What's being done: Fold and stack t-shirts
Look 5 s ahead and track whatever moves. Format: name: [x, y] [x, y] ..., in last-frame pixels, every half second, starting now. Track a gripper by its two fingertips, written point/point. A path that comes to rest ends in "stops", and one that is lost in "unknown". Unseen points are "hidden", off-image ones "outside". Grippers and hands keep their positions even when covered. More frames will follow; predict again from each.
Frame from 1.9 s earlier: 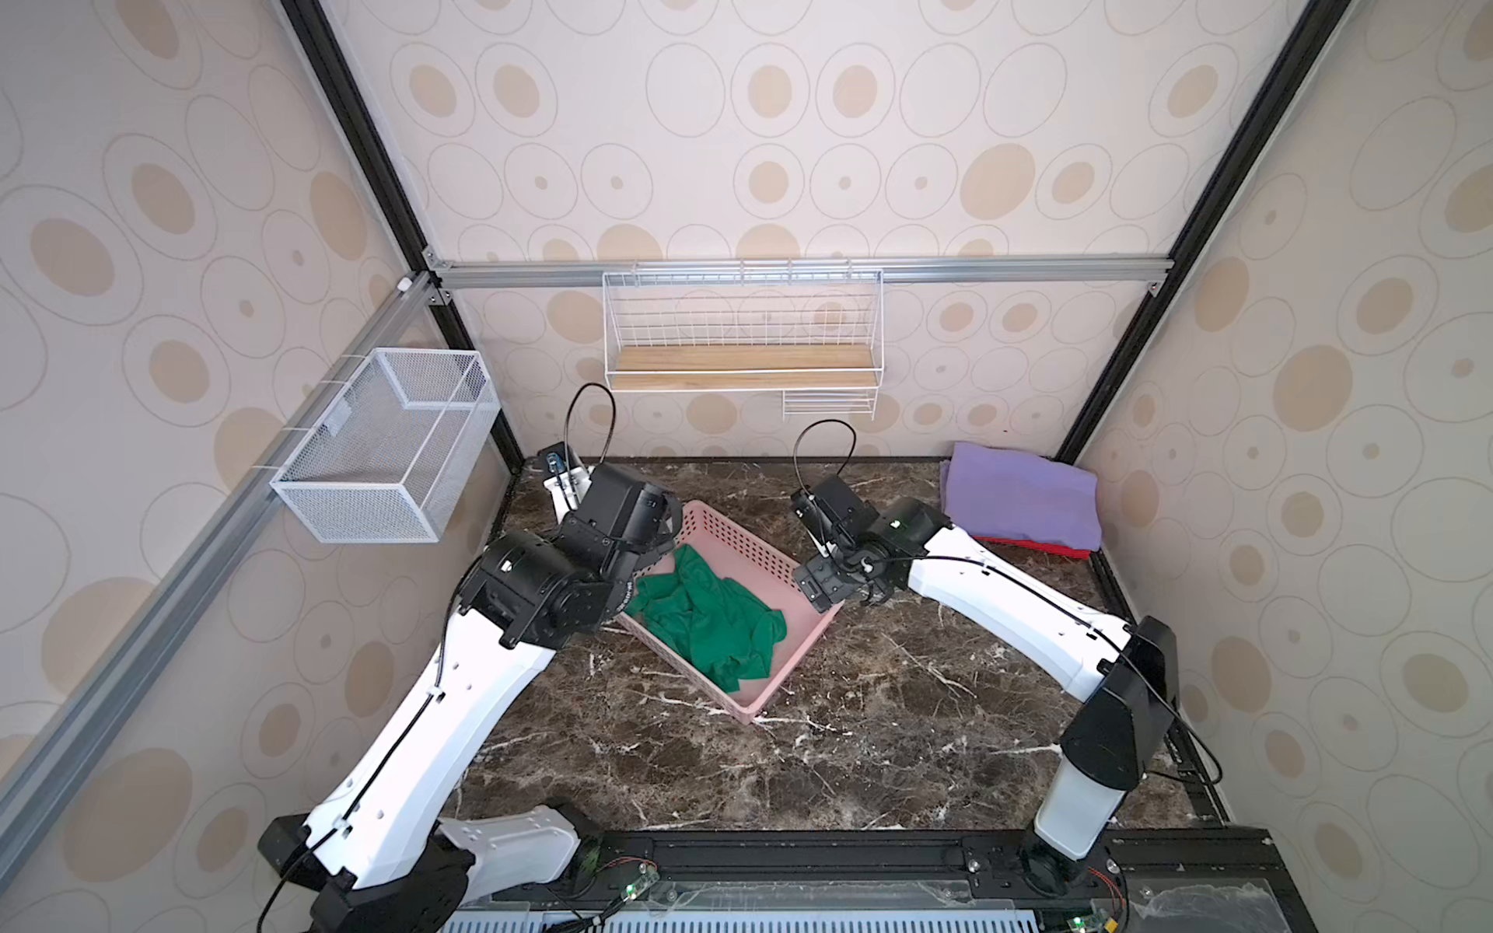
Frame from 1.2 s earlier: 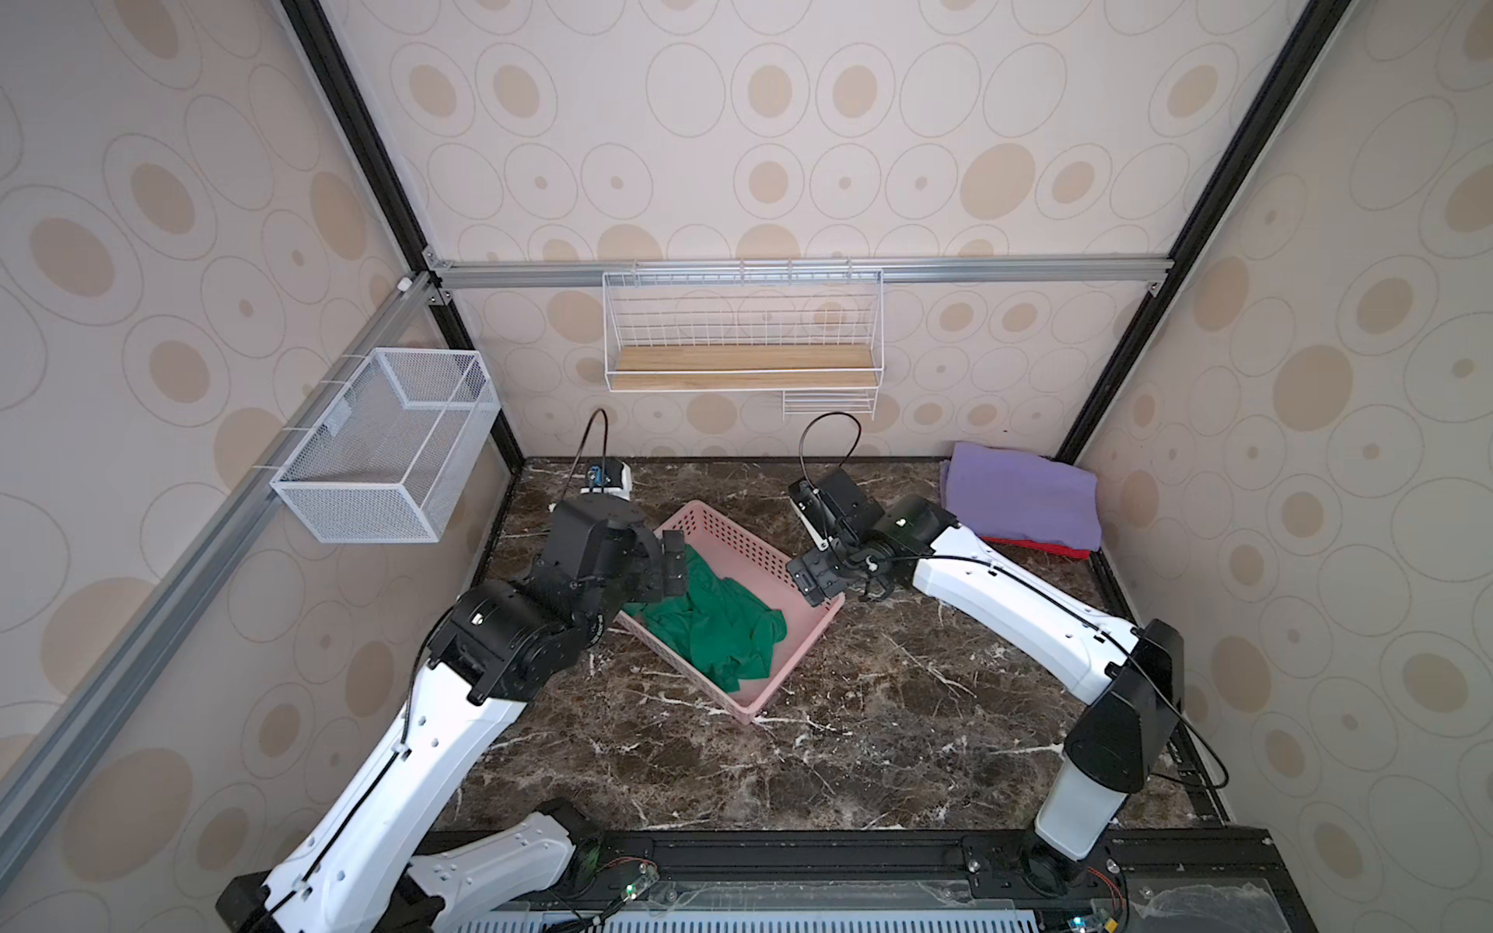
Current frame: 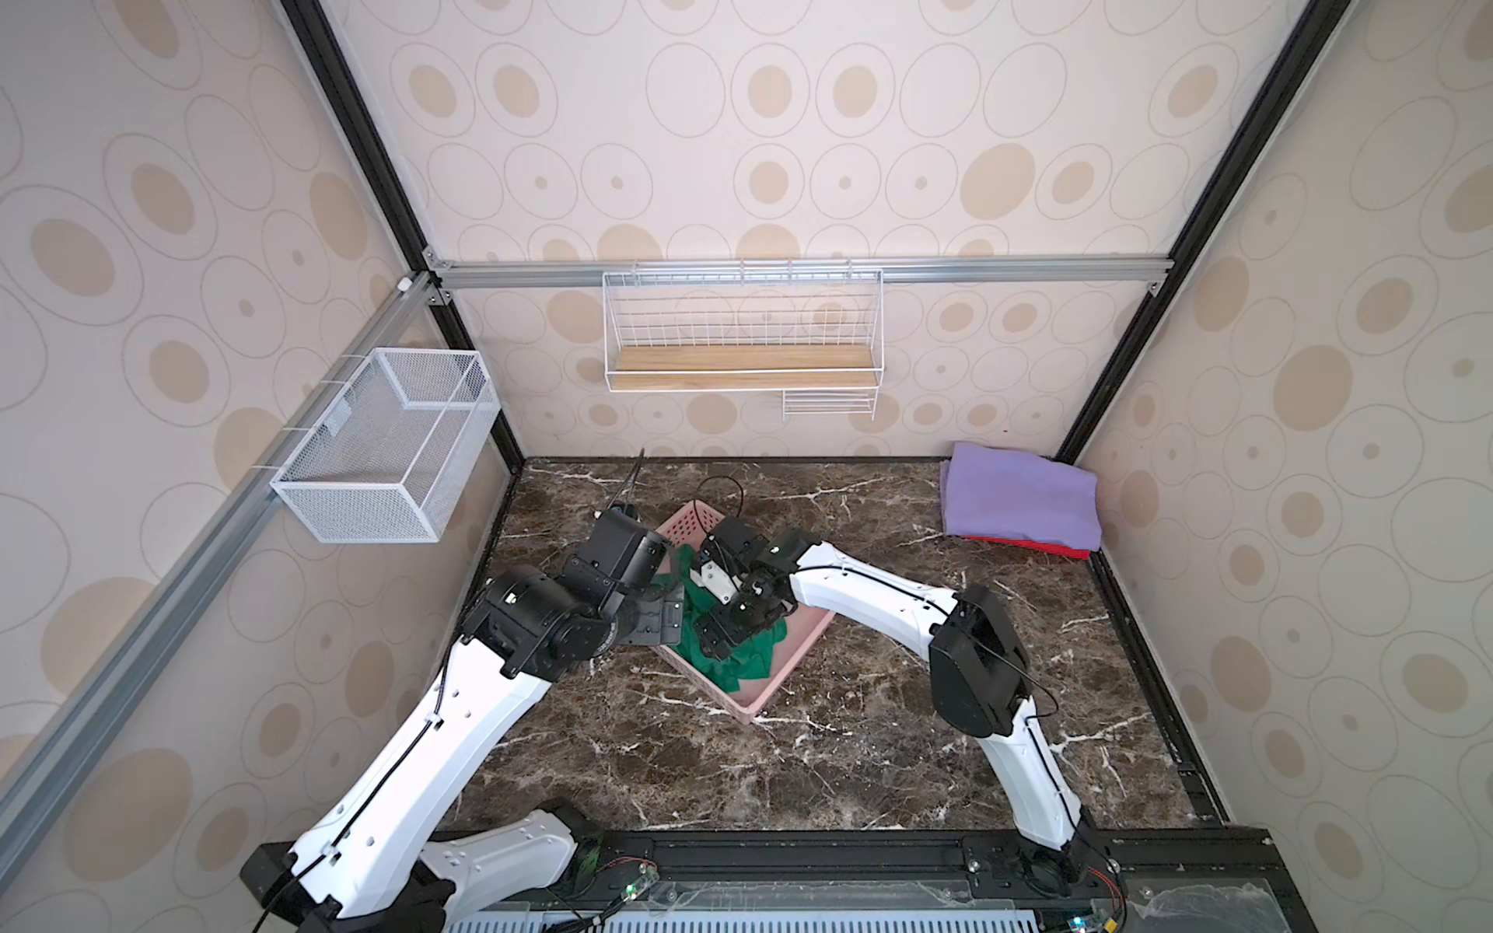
green t-shirt: [709, 618] [712, 623] [784, 536] [855, 587] [926, 637] [966, 666] [962, 665] [948, 663] stops
pink plastic basket: [721, 606] [721, 606] [721, 606] [721, 606] [721, 606] [715, 604] [701, 598] [619, 556] [603, 546] [602, 544] [576, 549]
robot's left gripper: [597, 602]/[672, 605] [606, 609]/[680, 612] [614, 577]/[688, 581] [663, 565]/[731, 570] [752, 627]/[810, 647] [817, 637]/[867, 674] [841, 650]/[890, 671] [653, 631]/[712, 632] [602, 618]/[667, 613] [775, 553]/[827, 547] [691, 591]/[740, 575]
robot's right gripper: [704, 649]/[745, 623] [727, 664]/[738, 656] [854, 479]/[858, 478] [985, 528]/[989, 527] [917, 601]/[971, 588] [927, 611]/[981, 601] [943, 618]/[997, 610] [944, 630]/[998, 622] [935, 631]/[988, 624] [940, 637]/[993, 629] [944, 651]/[998, 643]

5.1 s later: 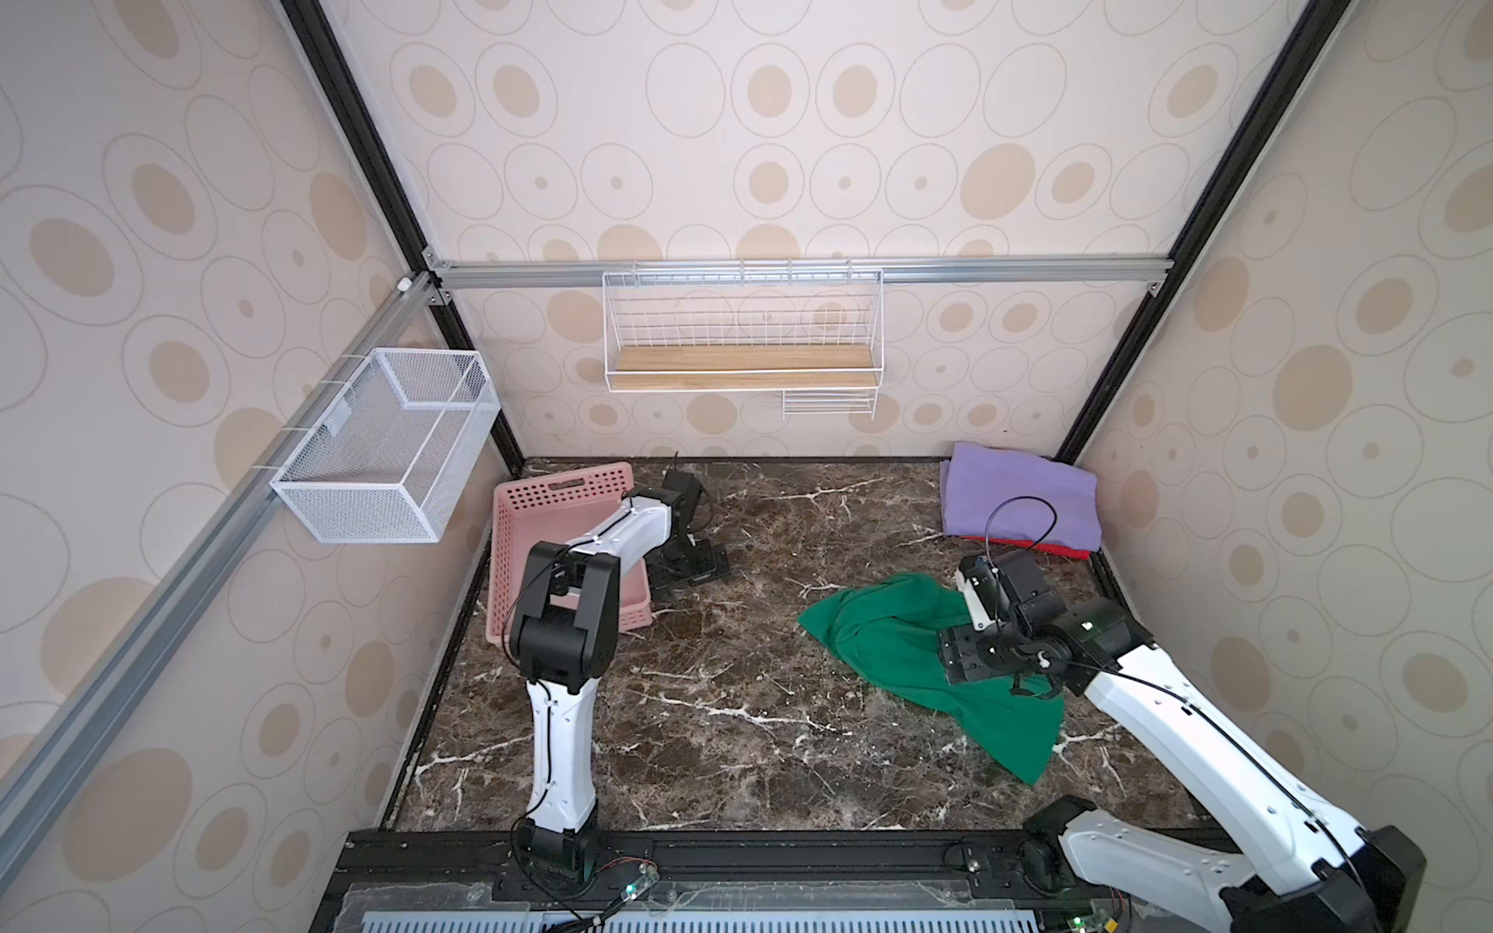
green t-shirt: [947, 662] [947, 662] [947, 662] [947, 662] [947, 662] [947, 662] [947, 662] [937, 659] [847, 636] [804, 626] [803, 627]
pink plastic basket: [567, 550] [533, 566] [523, 565] stops
robot's left gripper: [678, 599]/[728, 582] [596, 618]/[647, 593] [783, 592]/[820, 557] [820, 639]/[851, 596] [829, 647]/[852, 615] [796, 638]/[817, 614] [821, 640]/[839, 620] [817, 632]/[818, 631] [766, 514]/[767, 513] [764, 538]/[766, 538] [760, 540]/[763, 540]

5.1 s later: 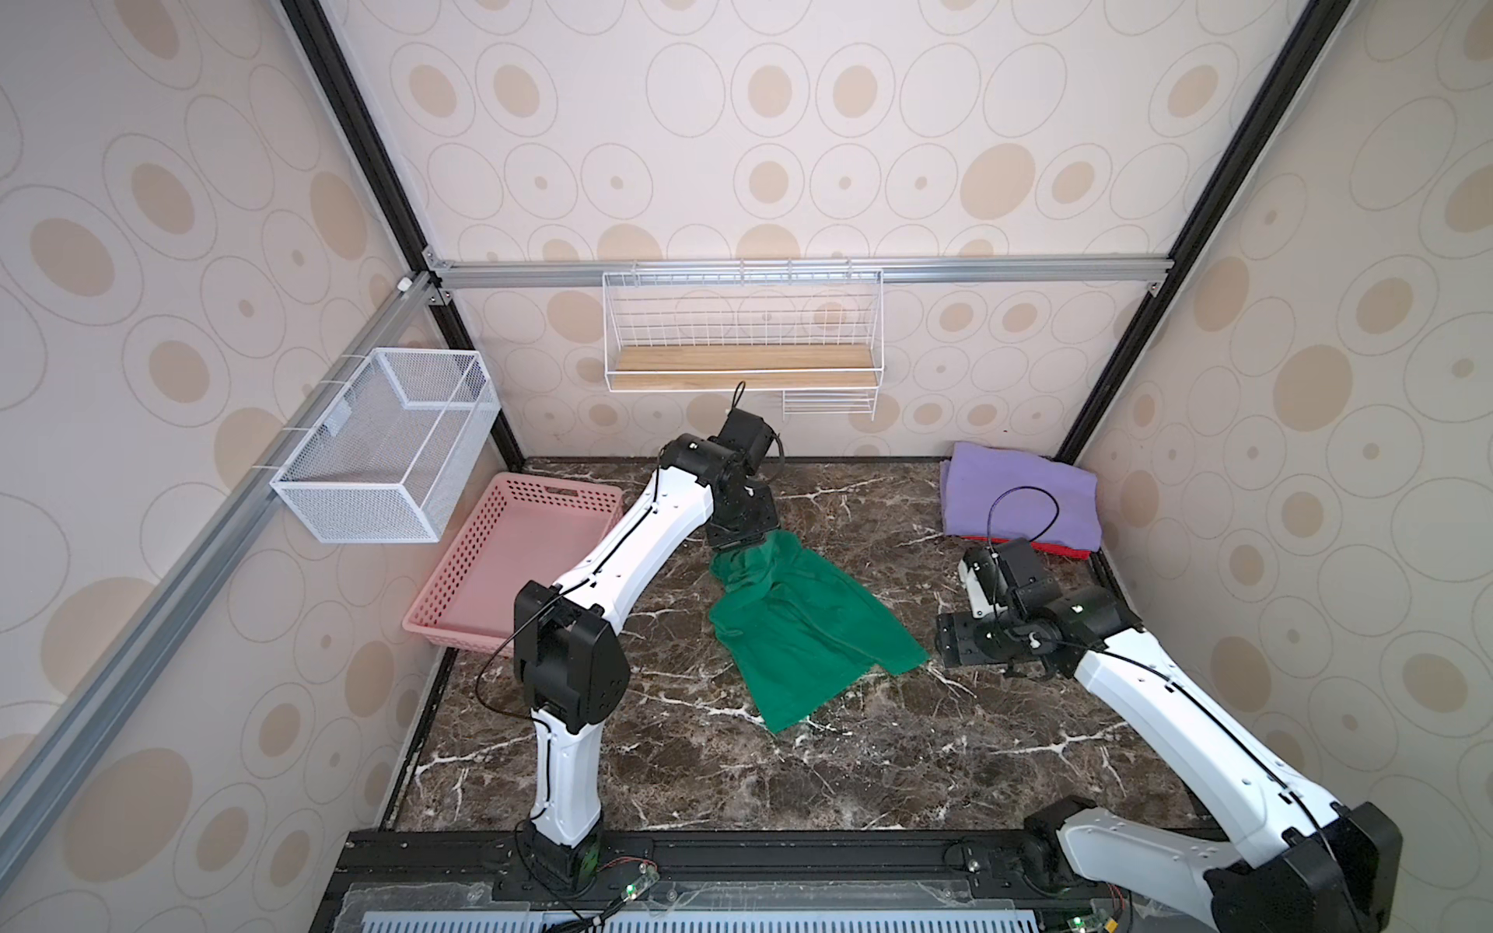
green t-shirt: [802, 627] [802, 626] [804, 625] [805, 625] [805, 625] [805, 625] [805, 625] [809, 619] [826, 621] [849, 629] [851, 630]
robot's left gripper: [761, 540]/[762, 540] [741, 603]/[777, 592] [711, 616]/[753, 609] [682, 632]/[726, 627] [677, 634]/[722, 630] [678, 634]/[723, 630] [679, 636]/[724, 632] [687, 636]/[731, 632] [713, 630]/[757, 630] [749, 657]/[795, 649] [756, 689]/[783, 673]
robot's right gripper: [940, 641]/[992, 639] [933, 642]/[990, 640] [799, 593]/[832, 593] [786, 609]/[817, 611] [806, 609]/[836, 616] [809, 617]/[827, 622] [813, 627]/[814, 627] [840, 606]/[840, 607] [977, 525]/[979, 525] [973, 517]/[974, 517] [960, 533]/[961, 534]

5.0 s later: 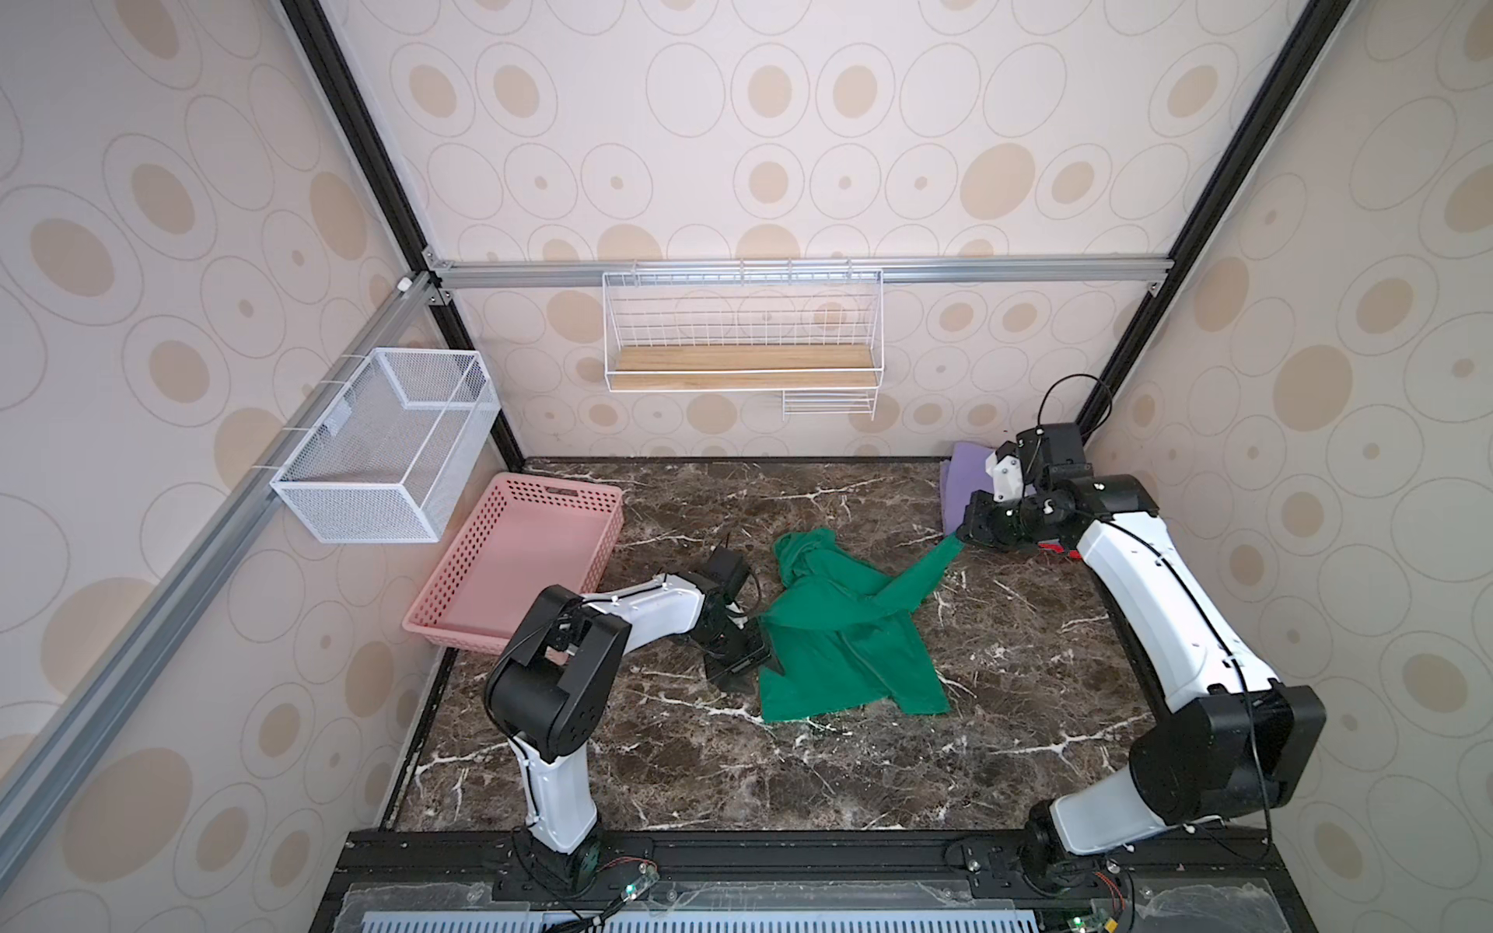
green t-shirt: [851, 630] [841, 625] [817, 595] [856, 609] [875, 604] [870, 609] [870, 609] [870, 609] [870, 609] [870, 606] [862, 582]
robot's left gripper: [756, 689]/[783, 673] [741, 595]/[745, 594] [709, 553]/[718, 551] [716, 592]/[747, 584] [789, 631]/[825, 629] [782, 682]/[822, 687] [793, 713]/[825, 737] [810, 691]/[836, 720] [814, 703]/[833, 725] [822, 709]/[823, 710] [825, 547]/[826, 547]
robot's right gripper: [960, 533]/[961, 534] [954, 537]/[955, 537] [1008, 498]/[1010, 499] [1067, 560]/[1068, 560] [986, 470]/[988, 470] [957, 484]/[1005, 496] [958, 549]/[1003, 565] [947, 565]/[991, 582] [949, 564]/[992, 581] [950, 574]/[994, 591] [942, 602]/[988, 616]

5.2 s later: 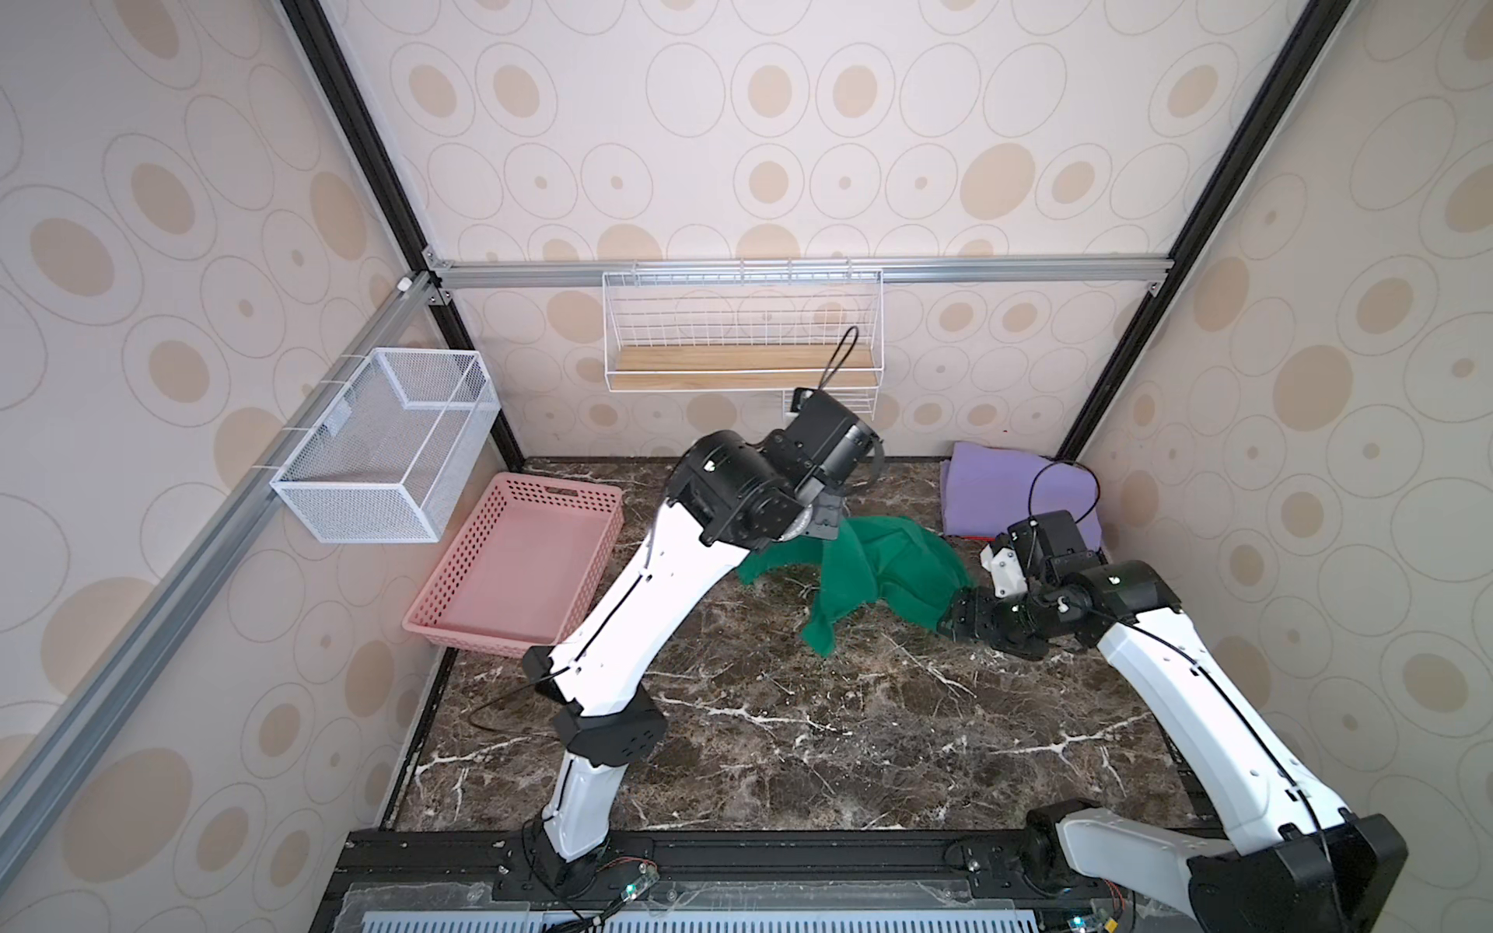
green t-shirt: [858, 571] [840, 597] [836, 580] [829, 570] [820, 573] [812, 576] [805, 576] [808, 577] [833, 564] [879, 580] [884, 643]
robot's left gripper: [799, 497]/[801, 497] [750, 517]/[752, 518] [745, 473]/[747, 473] [731, 442]/[733, 442] [726, 452]/[728, 452] [712, 456]/[714, 457] [708, 468]/[710, 468] [688, 459]/[690, 459] [658, 441]/[660, 441] [614, 431]/[616, 432] [627, 540]/[629, 541]
robot's right gripper: [940, 627]/[986, 641] [883, 700]/[919, 698] [781, 738]/[808, 725] [753, 681]/[785, 669] [764, 592]/[792, 593] [746, 562]/[771, 563] [739, 573]/[758, 576] [795, 577]/[797, 577] [1027, 531]/[1029, 531] [1168, 494]/[1171, 493] [1196, 620]/[1199, 619]

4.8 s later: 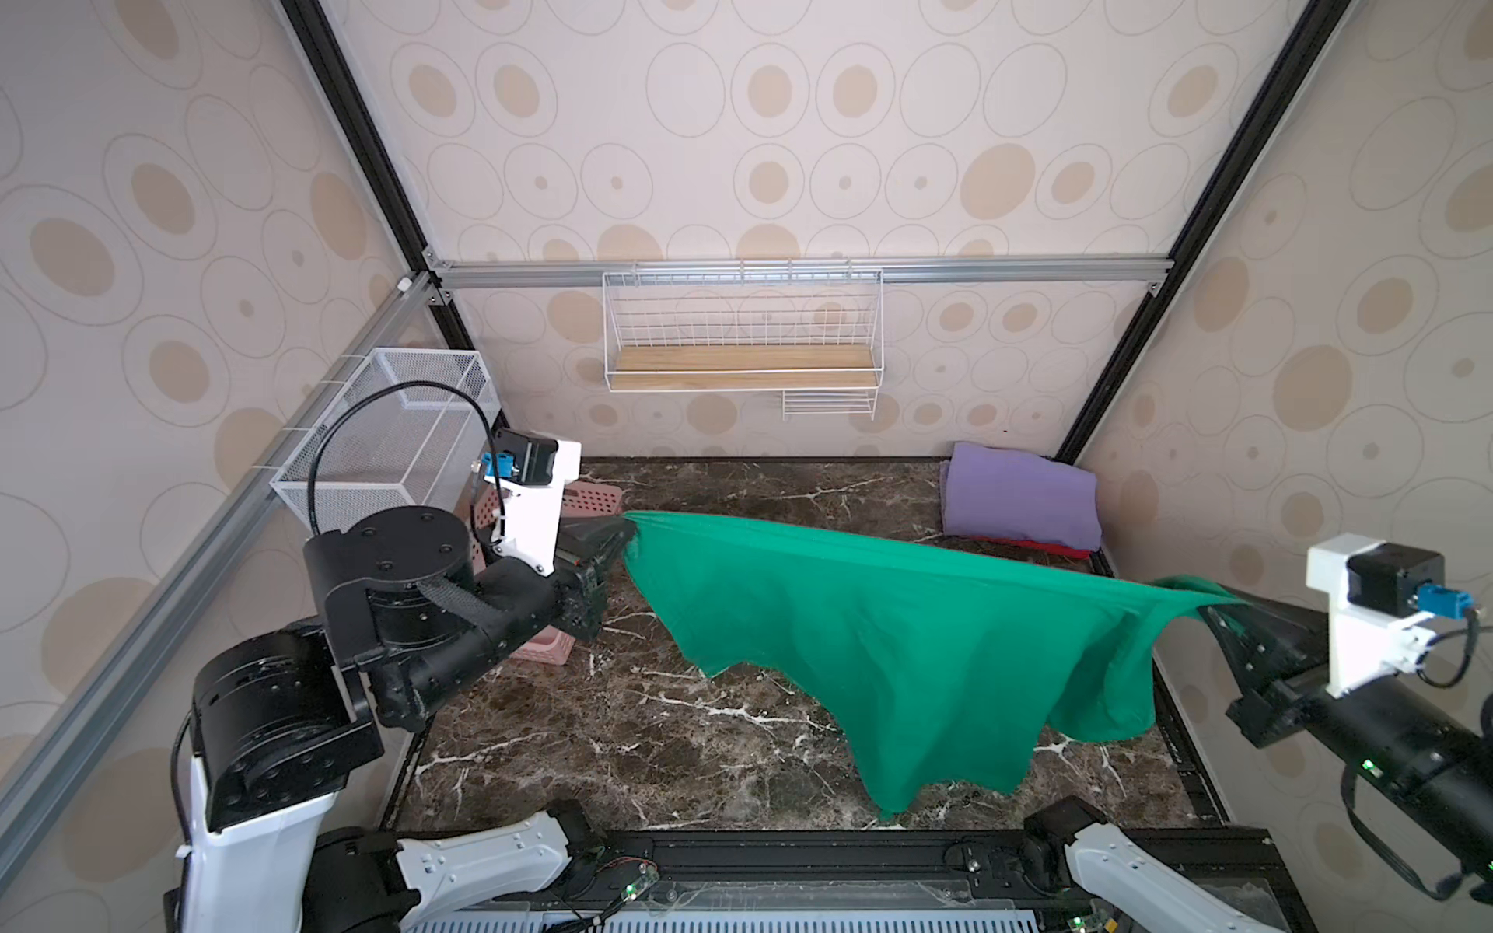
green t-shirt: [910, 639] [844, 648] [822, 615] [800, 581] [795, 574] [795, 574] [790, 587] [784, 602] [781, 609] [800, 613] [810, 620]
robot's left gripper: [625, 518]/[627, 518] [629, 491]/[631, 491] [646, 468]/[647, 468] [647, 477]/[696, 488] [665, 549]/[723, 556] [685, 588]/[737, 583] [659, 654]/[715, 648] [669, 684]/[728, 681] [692, 626]/[750, 623] [670, 678]/[728, 679] [646, 726]/[708, 720]
robot's right gripper: [1197, 588]/[1200, 587] [1085, 527]/[1088, 526] [899, 470]/[900, 470] [872, 531]/[909, 528] [890, 644]/[930, 639] [870, 665]/[907, 667] [888, 680]/[924, 686] [923, 702]/[963, 712] [877, 666]/[914, 674] [922, 675]/[961, 697] [983, 711]/[1027, 738]

